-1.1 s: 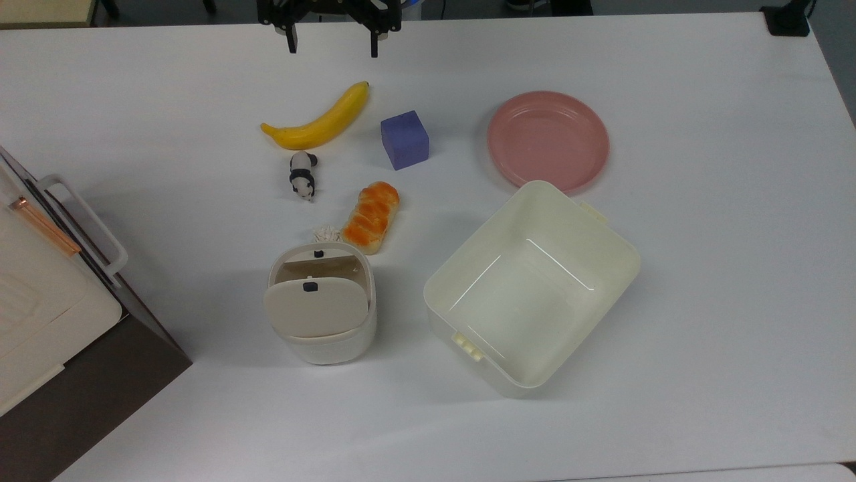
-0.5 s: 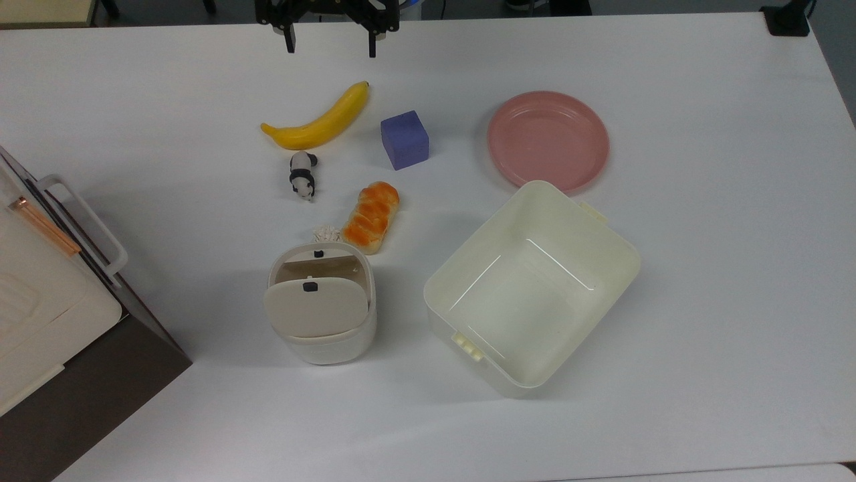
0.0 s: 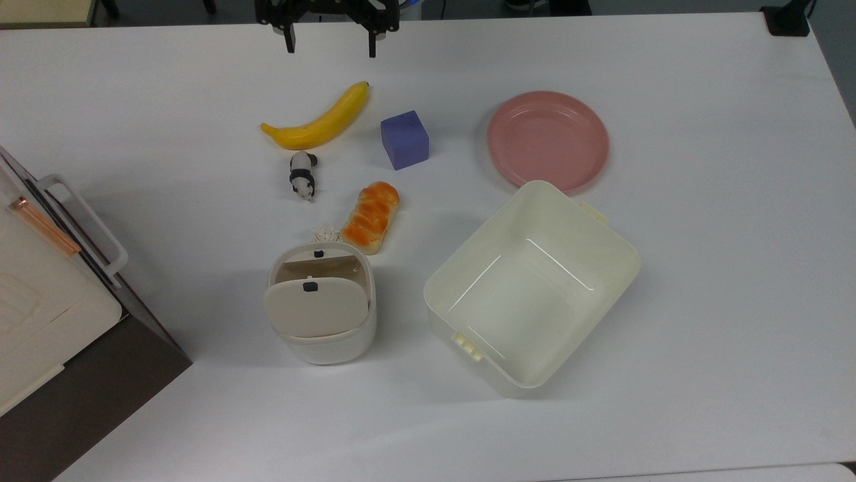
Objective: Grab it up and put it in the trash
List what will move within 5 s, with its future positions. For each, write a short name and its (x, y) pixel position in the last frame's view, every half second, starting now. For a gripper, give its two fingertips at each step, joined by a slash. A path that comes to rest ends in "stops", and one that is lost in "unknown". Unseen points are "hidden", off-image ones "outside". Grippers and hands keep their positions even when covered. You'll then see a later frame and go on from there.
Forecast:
gripper: (295, 48)/(369, 52) (295, 48)/(369, 52) (293, 52)/(367, 56) (253, 100)/(326, 93) (257, 169)/(325, 159) (267, 211)/(332, 210) (283, 216)/(341, 230) (294, 228)/(345, 250) (306, 238)/(342, 253) (323, 248)/(341, 256) (318, 221)/(338, 228)

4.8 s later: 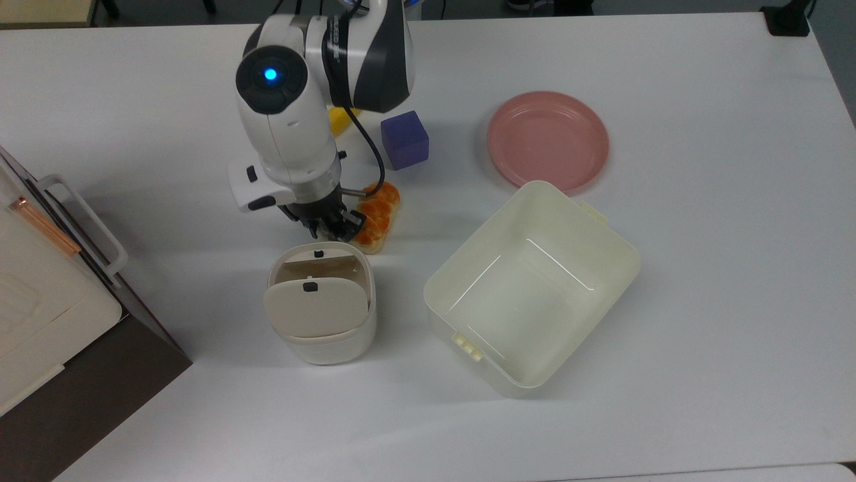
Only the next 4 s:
crumpled white tissue: (325, 236) (321, 203) (326, 222) (329, 242) hidden hidden hidden hidden hidden
gripper: (320, 237)/(339, 245) (311, 197)/(333, 203) (321, 209)/(347, 211) (308, 271)/(346, 272) (306, 288)/(354, 290) (313, 249)/(358, 251) (307, 141)/(372, 145) (301, 80)/(375, 86) (314, 62)/(388, 67)

